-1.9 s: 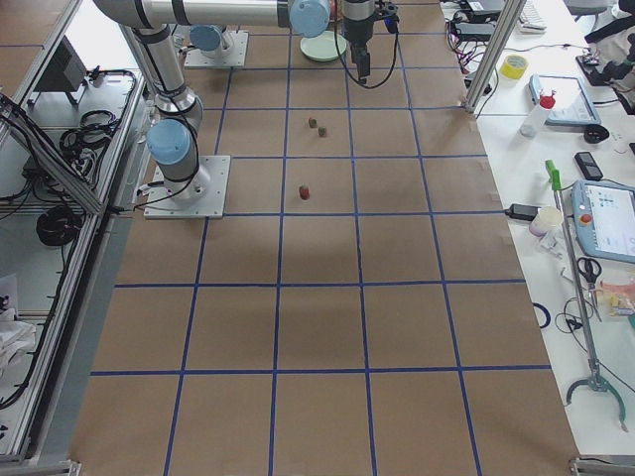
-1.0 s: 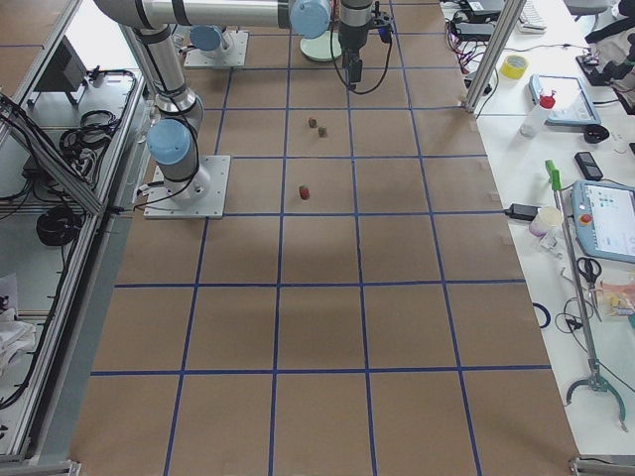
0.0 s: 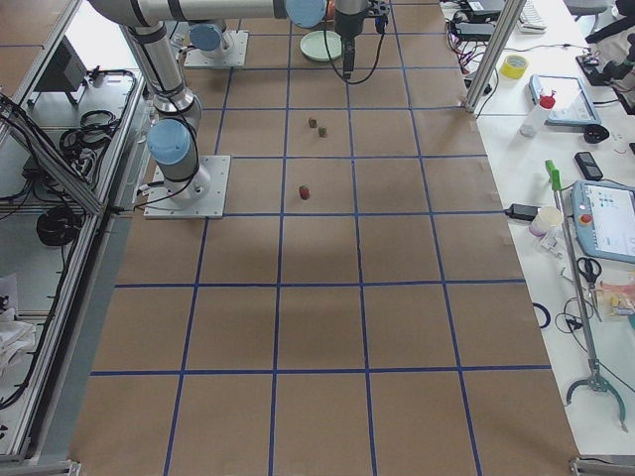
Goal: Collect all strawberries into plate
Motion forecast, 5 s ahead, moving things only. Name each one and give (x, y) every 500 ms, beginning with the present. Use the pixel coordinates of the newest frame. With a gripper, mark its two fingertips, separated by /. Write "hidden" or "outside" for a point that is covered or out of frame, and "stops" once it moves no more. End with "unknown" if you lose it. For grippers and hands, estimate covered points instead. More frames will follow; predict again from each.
dark red strawberry: (313, 123) (313, 123) (313, 123) (313, 123) (313, 123) (313, 123) (313, 123) (315, 112) (319, 96) (321, 84) (321, 85)
robot's right gripper: (345, 57)/(347, 78) (344, 51)/(339, 70) (336, 55)/(321, 69) (331, 80)/(313, 92) (315, 110)/(298, 121) (319, 116)/(303, 126) (319, 118)/(308, 125) (319, 113)/(314, 117) (324, 79)/(323, 86) (320, 82)/(320, 88) (320, 83)/(322, 92)

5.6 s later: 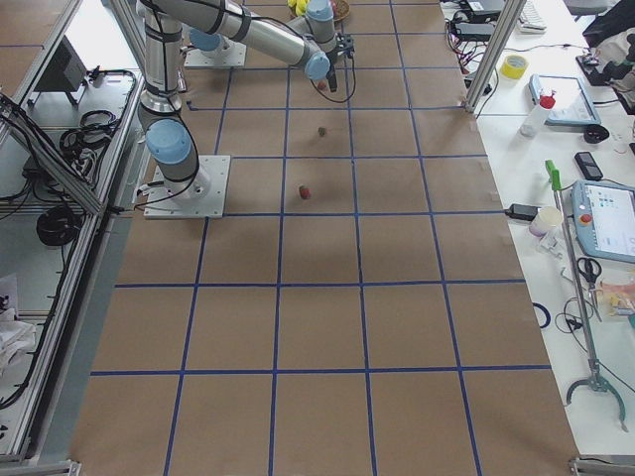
dark red strawberry: (322, 131) (322, 131) (322, 131) (322, 131) (322, 131) hidden hidden hidden (316, 94) hidden hidden
robot's right gripper: (328, 74)/(332, 91) (341, 98)/(347, 116) (326, 120)/(335, 137) (319, 119)/(329, 135) (315, 121)/(324, 135) (321, 125)/(324, 130) (319, 91)/(322, 97) (311, 89)/(312, 94) (318, 84)/(316, 98) (337, 97)/(335, 114) (341, 138)/(335, 154)

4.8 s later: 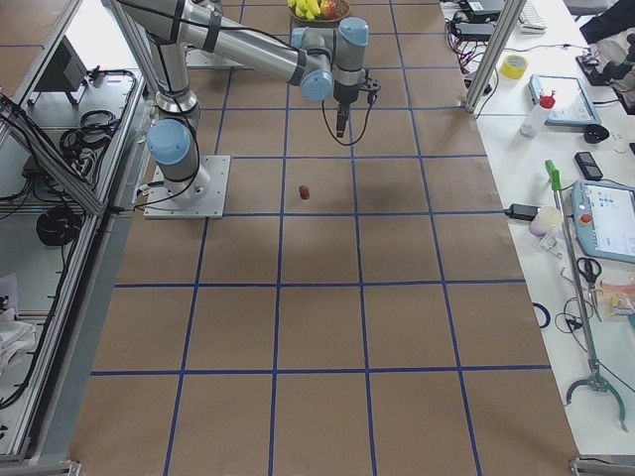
red strawberry: (304, 192) (304, 192) (304, 192) (304, 192) (304, 192) (304, 192) (304, 192) (315, 153) (325, 122) (331, 107) (337, 91)
robot's right gripper: (343, 120)/(339, 136) (336, 160)/(327, 175) (327, 179)/(315, 195) (319, 183)/(306, 199) (314, 184)/(301, 200) (311, 187)/(304, 196) (308, 187)/(303, 193) (315, 158)/(312, 165) (325, 110)/(325, 117) (334, 88)/(334, 94) (337, 86)/(337, 92)

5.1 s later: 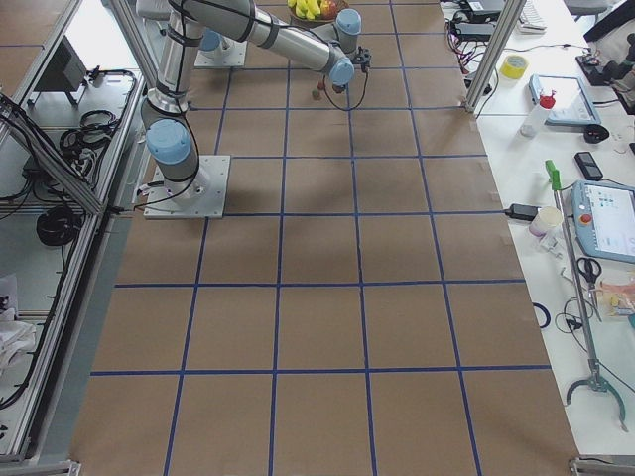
robot's left gripper: outside outside outside outside outside outside (336, 9)/(338, 20) (335, 43)/(337, 54) (336, 68)/(338, 79) (338, 83)/(339, 94) (336, 89)/(337, 99)
robot's right gripper: (337, 86)/(337, 93) (333, 89)/(333, 96) (332, 82)/(332, 98) (334, 77)/(334, 95) (341, 91)/(344, 111) (344, 72)/(348, 93) (332, 44)/(339, 64) (333, 47)/(341, 66) (341, 50)/(349, 69) stops

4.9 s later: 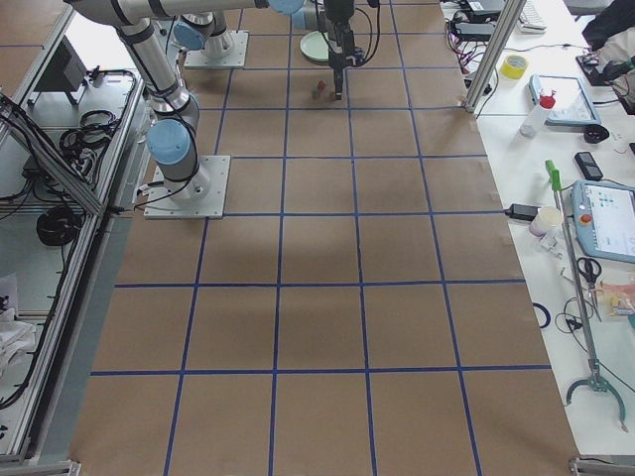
red strawberry: (333, 96) (334, 94) (335, 93) hidden hidden hidden hidden (309, 43) stops
robot's left gripper: (336, 88)/(337, 99) (333, 92)/(334, 100) (336, 93)/(337, 97) (346, 67)/(347, 71) (343, 36)/(344, 41) (329, 32)/(330, 37) (324, 32)/(326, 40) (332, 27)/(336, 40) (337, 45)/(342, 57) (326, 68)/(331, 80) (319, 77)/(323, 88)

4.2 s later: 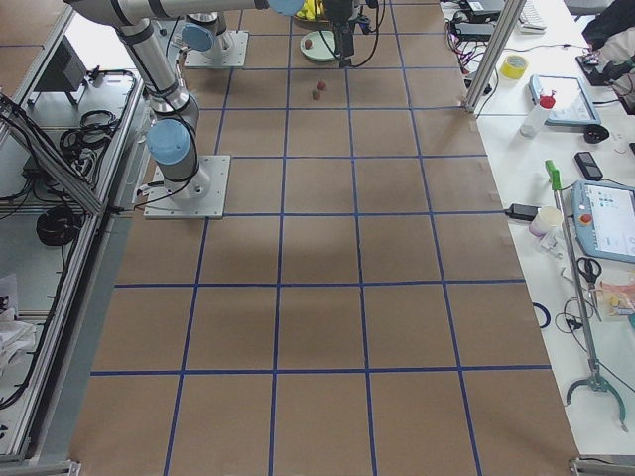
dark red strawberry: (321, 85) (321, 85) (321, 85) hidden hidden hidden hidden hidden (332, 40) hidden hidden
robot's left gripper: (334, 57)/(339, 69) (321, 74)/(325, 85) (318, 80)/(321, 89) (320, 82)/(322, 86) (338, 53)/(340, 58) (337, 35)/(337, 40) (328, 37)/(329, 42) (326, 31)/(329, 42) (330, 23)/(334, 37) (333, 36)/(337, 49) (327, 60)/(335, 71)

